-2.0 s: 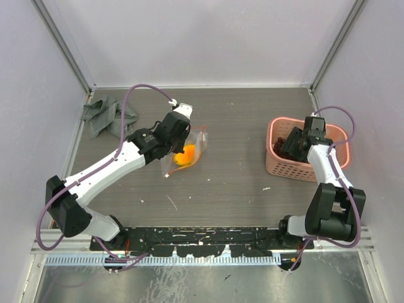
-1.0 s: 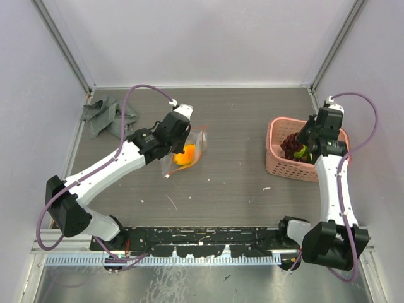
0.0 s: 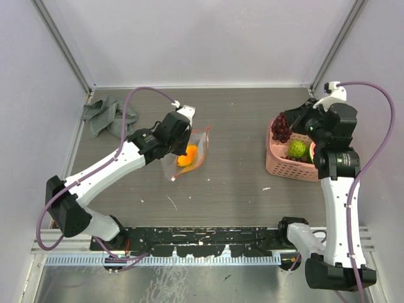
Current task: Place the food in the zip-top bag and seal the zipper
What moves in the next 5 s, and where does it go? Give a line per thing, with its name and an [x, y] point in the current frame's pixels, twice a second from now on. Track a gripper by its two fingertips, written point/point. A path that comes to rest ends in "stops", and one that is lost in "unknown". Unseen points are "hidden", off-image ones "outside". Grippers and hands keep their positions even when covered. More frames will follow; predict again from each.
clear zip-top bag: [185, 153] [185, 154] [186, 155] [187, 156] [189, 158] [191, 158] [191, 158] [191, 158] [192, 152] [194, 144] [194, 144]
orange fruit: [187, 155] [188, 156] [189, 157] [190, 160] [191, 162] [192, 162] [191, 158] [191, 158] [194, 153] [197, 147] [197, 147]
compact dark red grape bunch: [282, 128] [233, 136] [209, 138] [203, 140] [200, 146] [198, 158] [195, 165] [195, 165] [192, 163] [189, 159] [187, 159]
robot's left gripper: [184, 146]/[185, 147] [186, 147]/[187, 147] [187, 147]/[187, 147] [189, 148]/[189, 148] [189, 147]/[190, 147] [189, 147]/[190, 147] [189, 147]/[189, 147] [189, 147]/[190, 147] [182, 143]/[182, 143] [179, 140]/[179, 140] [176, 139]/[177, 140]
robot's right gripper: [286, 112]/[287, 112] [236, 116]/[236, 116] [203, 120]/[203, 120] [199, 128]/[199, 128] [197, 128]/[197, 128] [197, 134]/[204, 134] [203, 136]/[213, 135] [206, 155]/[214, 154] [212, 135]/[212, 135] [213, 128]/[213, 128] [211, 132]/[216, 131]

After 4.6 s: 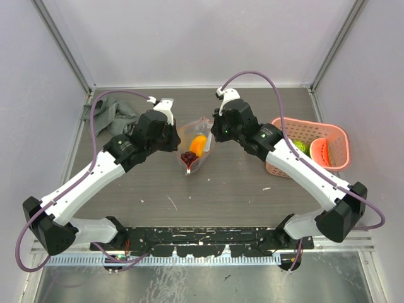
bumpy green fruit: [298, 149] [298, 149] [297, 149] [297, 149] [297, 149] [293, 149] [289, 149] [288, 151] [290, 150] [292, 142] [274, 132]
pink plastic basket: [307, 149] [307, 149] [307, 149] [307, 149] [307, 149] [308, 149] [310, 150] [313, 153] stops
robot's right gripper: [213, 130]/[213, 129] [211, 133]/[217, 131] [226, 131]/[238, 128] [274, 128]/[290, 132] [291, 139]/[309, 149] [290, 135]/[309, 146] [284, 141]/[302, 151] [282, 145]/[297, 154] [285, 144]/[302, 153] [289, 138]/[306, 147] [267, 123]/[287, 128]

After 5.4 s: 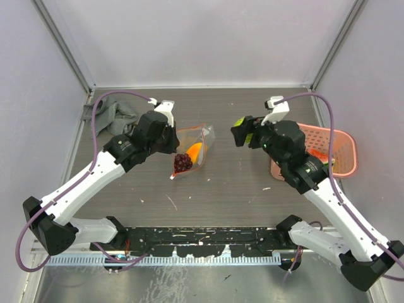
orange fruit: [194, 153] [194, 153] [194, 153] [190, 152] [189, 152] [190, 152] [192, 151] [194, 150] [197, 148] [186, 149] [187, 152]
bumpy green fruit: [244, 129] [206, 133] [193, 138] [194, 143] [190, 150] [189, 155] [190, 158] [193, 153] [197, 143] [191, 144] [192, 148]
robot's right gripper: [233, 128]/[253, 125] [191, 141]/[206, 130] [181, 145]/[197, 134] [184, 141]/[202, 133] [182, 141]/[201, 133] [187, 139]/[207, 130] [200, 139]/[219, 135] [207, 145]/[207, 145] [209, 130]/[209, 130] [206, 135]/[210, 134] [220, 128]/[231, 127]

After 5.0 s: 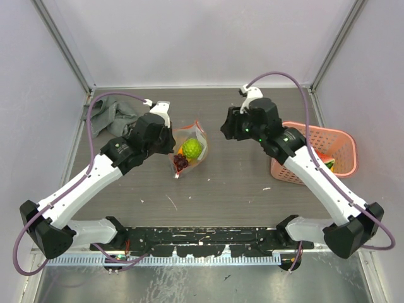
bumpy green fruit: [192, 148] [193, 151] [193, 152] [194, 152] [195, 153] stops
watermelon slice: [318, 159] [317, 159] [317, 159] [317, 160] [316, 160] [314, 160] [313, 156] [310, 147] [303, 137] [263, 129] [217, 138]
robot's right gripper: [222, 128]/[233, 127] [262, 130]/[282, 136] [301, 132]/[321, 148] [321, 151]/[337, 170] [312, 154]/[327, 171] [310, 158]/[319, 168] [311, 157]/[320, 165] [314, 142]/[323, 151] [304, 129]/[314, 137] [259, 125]/[268, 129] [211, 139]/[221, 139]

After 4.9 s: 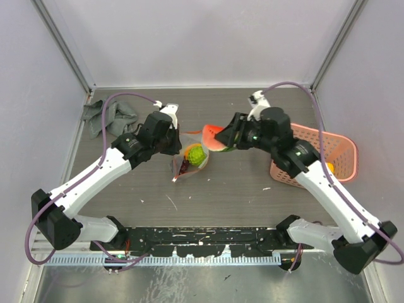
clear zip-top bag: [192, 153] [191, 154] [190, 154] [190, 153] [190, 152] [189, 152] [190, 153] [191, 153] [189, 153] [185, 158] [187, 157]
orange fruit: [192, 152] [191, 154] [189, 155] [184, 157] [182, 158] [179, 158] [180, 158] [181, 158] [179, 159] [173, 162] [174, 162]
compact dark red grape bunch: [182, 165] [182, 165] [181, 165] [181, 169] [184, 170] [183, 171] [184, 172] [184, 172] [184, 171] [179, 176] [181, 176]
watermelon slice: [218, 138] [208, 139] [198, 140] [197, 140] [195, 138] [192, 137] [192, 138] [193, 139] [192, 139] [189, 141] [188, 141]
robot's left gripper: [180, 146]/[181, 146] [181, 145]/[181, 145] [183, 145]/[184, 145] [188, 147]/[188, 147] [189, 148]/[190, 148] [189, 148]/[190, 148] [187, 145]/[187, 145] [186, 145]/[187, 145] [188, 147]/[189, 147] [189, 149]/[190, 149] [185, 146]/[186, 146]
robot's right gripper: [216, 136]/[226, 137] [193, 145]/[204, 145] [192, 139]/[203, 140] [191, 139]/[202, 140] [193, 133]/[203, 135] [190, 133]/[201, 134] [187, 136]/[206, 136] [197, 140]/[206, 140] [195, 134]/[201, 134] [189, 135]/[196, 135] [191, 141]/[205, 139]

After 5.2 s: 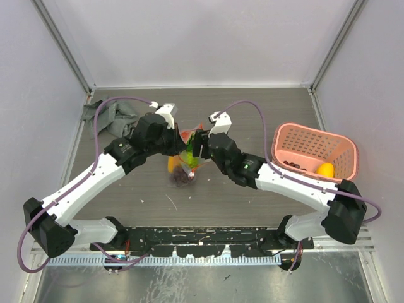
loose red grape bunch: [295, 167] [295, 167] [295, 167] [295, 167] [294, 164] [293, 159] [291, 161] [285, 152] [278, 142] [256, 135] [214, 136]
robot's right gripper: [192, 142]/[208, 139] [225, 134]/[244, 134] [274, 126]/[294, 135] [292, 136]/[309, 151] [284, 154]/[299, 169] [282, 161]/[291, 170] [287, 163]/[290, 165] [300, 149]/[303, 151] [291, 126]/[295, 128] [262, 113]/[266, 114] [209, 116]/[212, 115]

